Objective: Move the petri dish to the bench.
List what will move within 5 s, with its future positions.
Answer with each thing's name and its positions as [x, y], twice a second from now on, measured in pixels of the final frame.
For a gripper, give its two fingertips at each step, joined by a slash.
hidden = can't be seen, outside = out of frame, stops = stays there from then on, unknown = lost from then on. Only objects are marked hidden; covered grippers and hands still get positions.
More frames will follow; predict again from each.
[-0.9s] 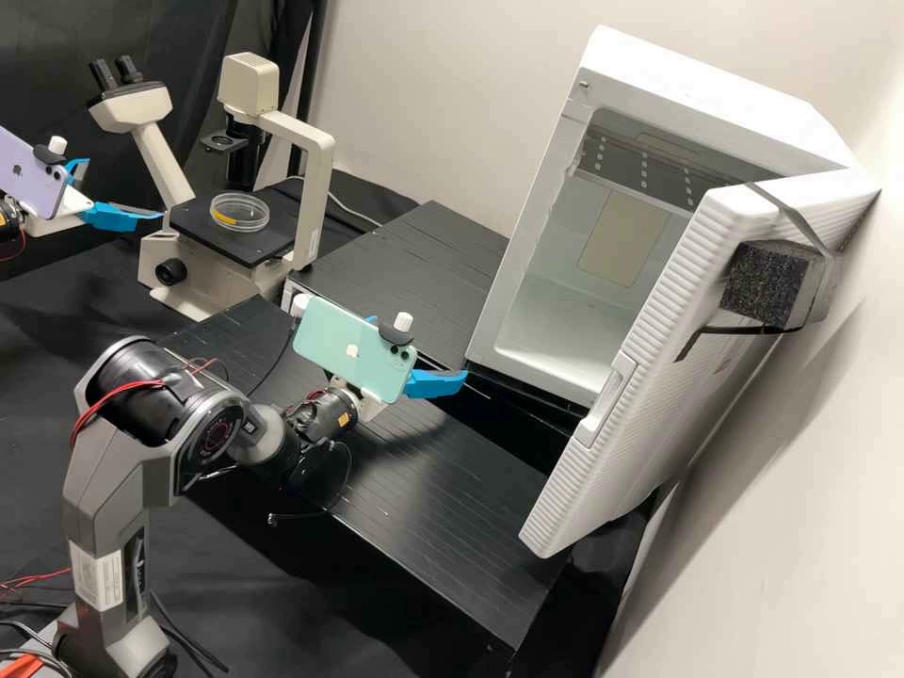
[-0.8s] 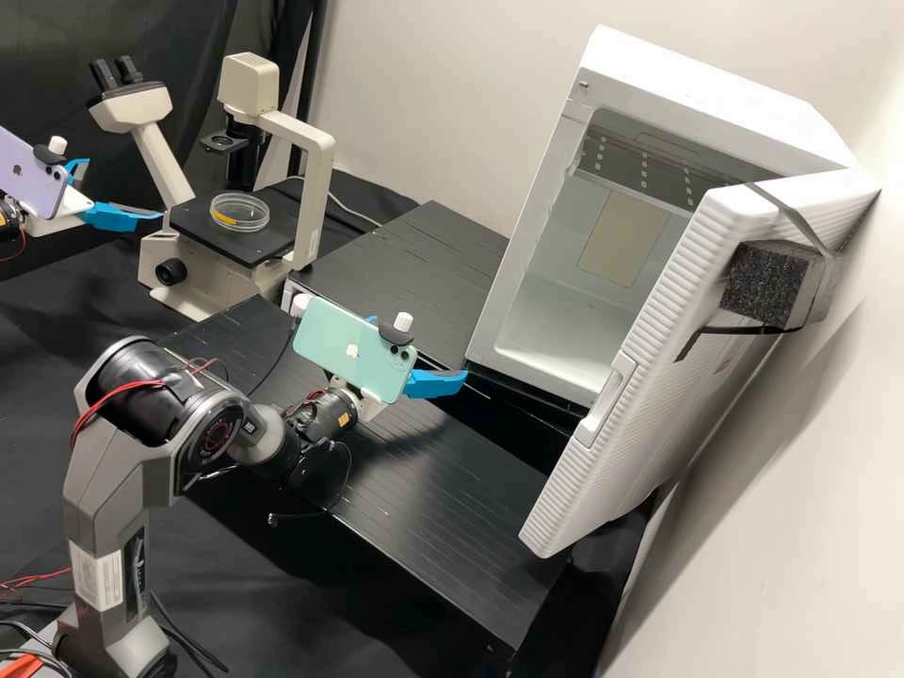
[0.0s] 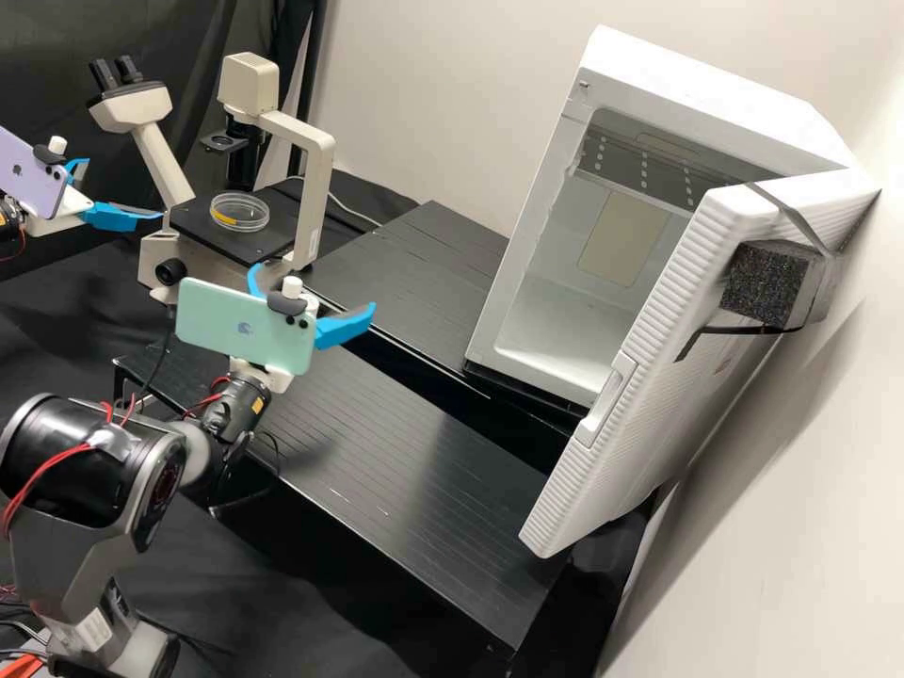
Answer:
clear petri dish: [240, 212] [240, 212] hidden [240, 212] [240, 212] [240, 213] [241, 214] [243, 215] [246, 219] [251, 224] [255, 229]
robot's right gripper: [373, 311]/[250, 270] [312, 226]/[179, 197] [290, 209]/[168, 182] [287, 209]/[173, 186] [286, 218]/[177, 193] [280, 221]/[173, 195] [272, 218]/[196, 200] [278, 224]/[204, 207] [279, 228]/[206, 211] [279, 229]/[205, 211] [289, 234]/[212, 210]

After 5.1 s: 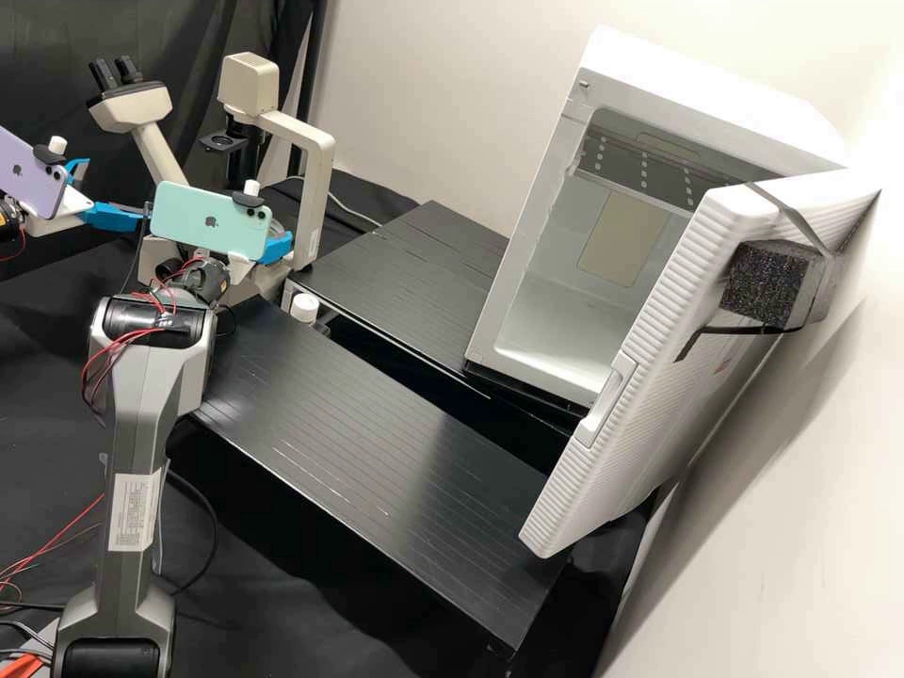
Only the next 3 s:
clear petri dish: [256, 230] [291, 288] [327, 346] [356, 391] [365, 408] stops
robot's right gripper: [292, 236]/[214, 211] [303, 251]/[222, 227] [344, 313]/[263, 284] [399, 416]/[326, 374] [407, 446]/[305, 385] [411, 441]/[308, 374] [419, 432]/[318, 345]

